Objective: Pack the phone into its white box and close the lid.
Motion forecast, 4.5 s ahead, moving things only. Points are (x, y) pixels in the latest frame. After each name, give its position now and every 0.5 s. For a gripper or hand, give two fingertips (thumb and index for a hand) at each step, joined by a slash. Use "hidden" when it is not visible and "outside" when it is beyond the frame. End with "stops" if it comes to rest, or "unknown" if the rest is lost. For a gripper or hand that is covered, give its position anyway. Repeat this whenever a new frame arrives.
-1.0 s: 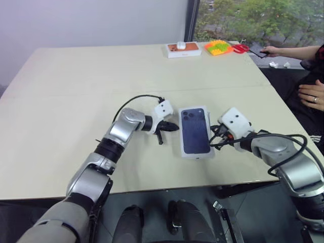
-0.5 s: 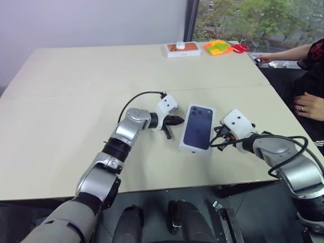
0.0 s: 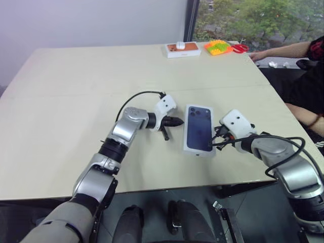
left gripper: (184, 123)/(183, 121) (183, 123)/(182, 121) (183, 123)/(182, 122) (183, 123)/(183, 121) (175, 115)/(175, 114) (202, 111)/(201, 110) (195, 114)/(194, 112) (195, 117)/(194, 116) (139, 104)/(138, 103) (121, 119)/(120, 117)
right gripper: (214, 130)/(214, 128) (213, 128)/(213, 127) (212, 128)/(213, 127) (213, 128)/(213, 127) (229, 127)/(229, 125) (202, 142)/(204, 141) (201, 141)/(202, 140) (201, 148)/(202, 147) (230, 126)/(231, 125) (231, 124)/(232, 123)
human hand on the right: outside outside outside outside outside outside outside outside (278, 51)/(275, 55) (295, 51)/(292, 56)

